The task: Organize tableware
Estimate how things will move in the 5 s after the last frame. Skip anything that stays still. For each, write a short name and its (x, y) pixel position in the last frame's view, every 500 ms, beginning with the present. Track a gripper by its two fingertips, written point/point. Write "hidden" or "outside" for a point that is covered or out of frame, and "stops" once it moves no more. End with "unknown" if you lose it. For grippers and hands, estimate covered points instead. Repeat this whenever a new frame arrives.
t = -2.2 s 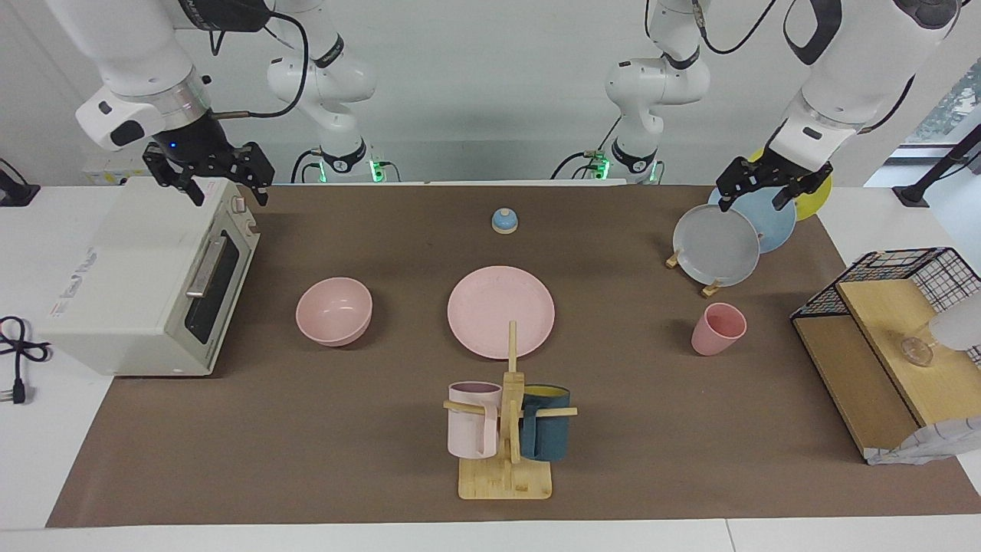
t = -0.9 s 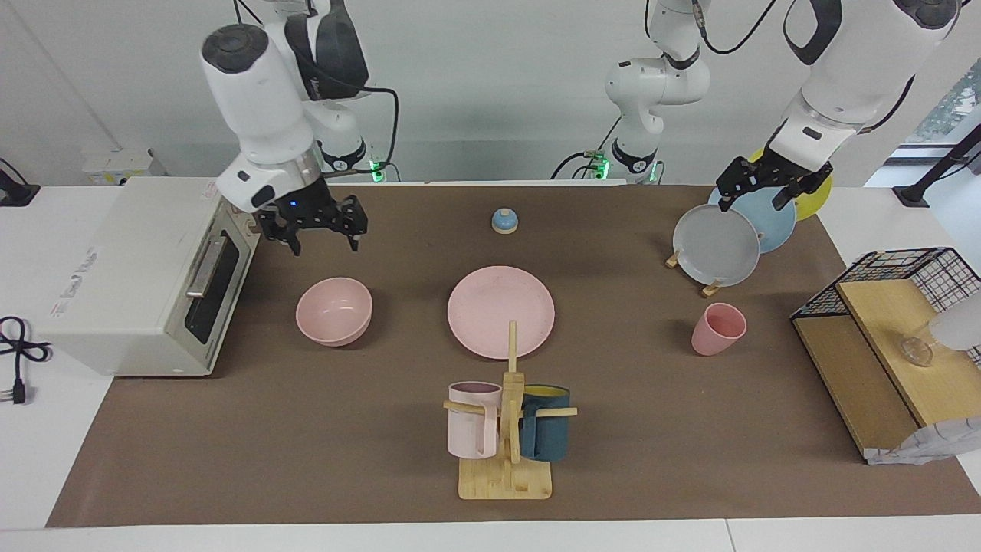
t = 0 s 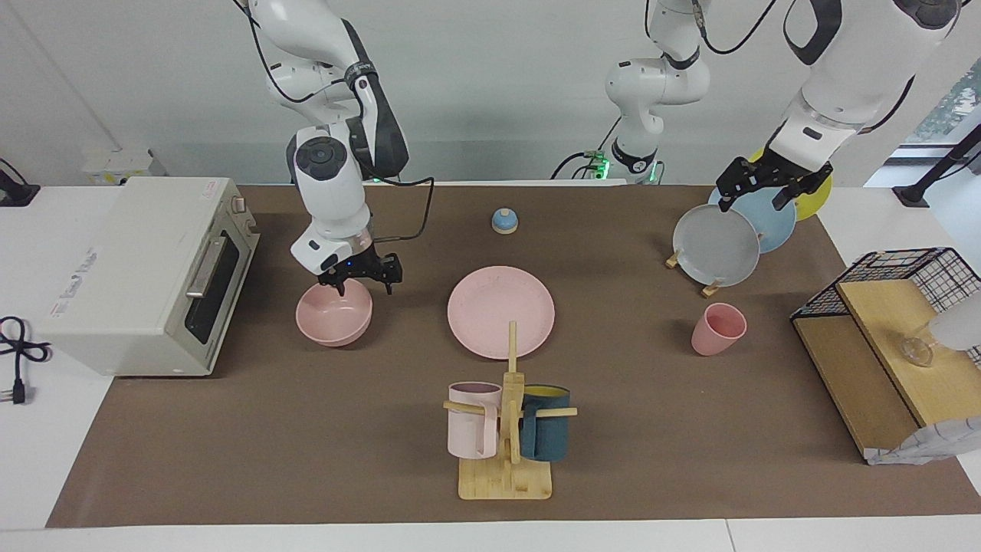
pink bowl: (334, 311) (334, 311) (331, 312) (342, 305) (407, 281) (474, 281) (502, 286) stops
robot's left gripper: (725, 208)/(775, 206) (725, 208)/(775, 206) (725, 208)/(775, 206) (725, 208)/(775, 206) (725, 208)/(775, 206) (725, 208)/(775, 206) (718, 226)/(767, 225) (698, 310)/(742, 308) (693, 328)/(736, 324) (687, 331)/(716, 328) (702, 332)/(704, 331)
robot's right gripper: (344, 293)/(388, 292) (352, 304)/(385, 303) (355, 311)/(378, 309) (370, 308)/(372, 308) (440, 277)/(443, 276) (540, 281)/(542, 282) (530, 295)/(532, 295) (531, 290)/(533, 290) (530, 290)/(537, 290) (491, 289)/(535, 292) (329, 226)/(384, 231)

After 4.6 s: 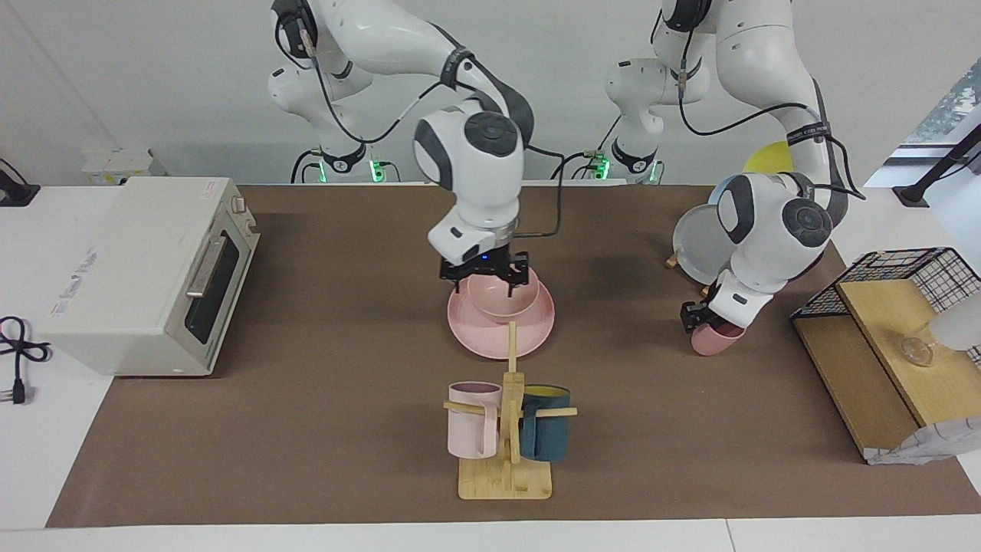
pink cup: (717, 328) (716, 326) (633, 287) (545, 261) (521, 281) (514, 286) (512, 286) stops
robot's left gripper: (689, 332)/(712, 329) (704, 331)/(707, 330) (662, 272)/(664, 272) (518, 262)/(521, 261) (498, 286)/(500, 285) (492, 294)/(494, 294) (492, 299)/(494, 299) (490, 299)/(492, 299) (478, 299)/(505, 294) (493, 265)/(538, 257) (632, 215)/(681, 209)
robot's right gripper: (460, 290)/(507, 293) (311, 211)/(367, 216) (259, 199)/(315, 201) (221, 199)/(277, 198) (218, 198)/(274, 197) (206, 197)/(262, 198) stops

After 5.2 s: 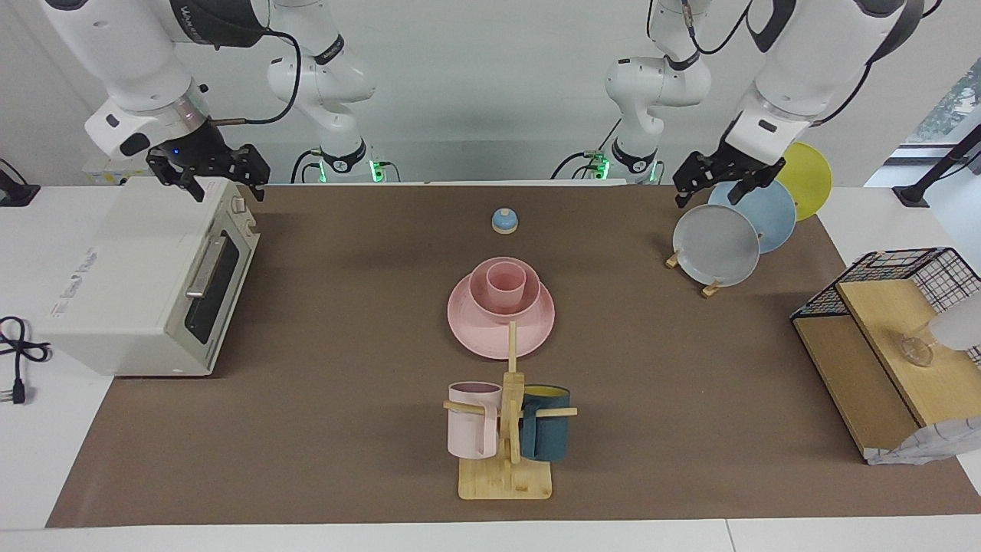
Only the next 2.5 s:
robot's left gripper: (687, 204)/(735, 200) (701, 206)/(748, 205) (724, 194)/(773, 190) stops

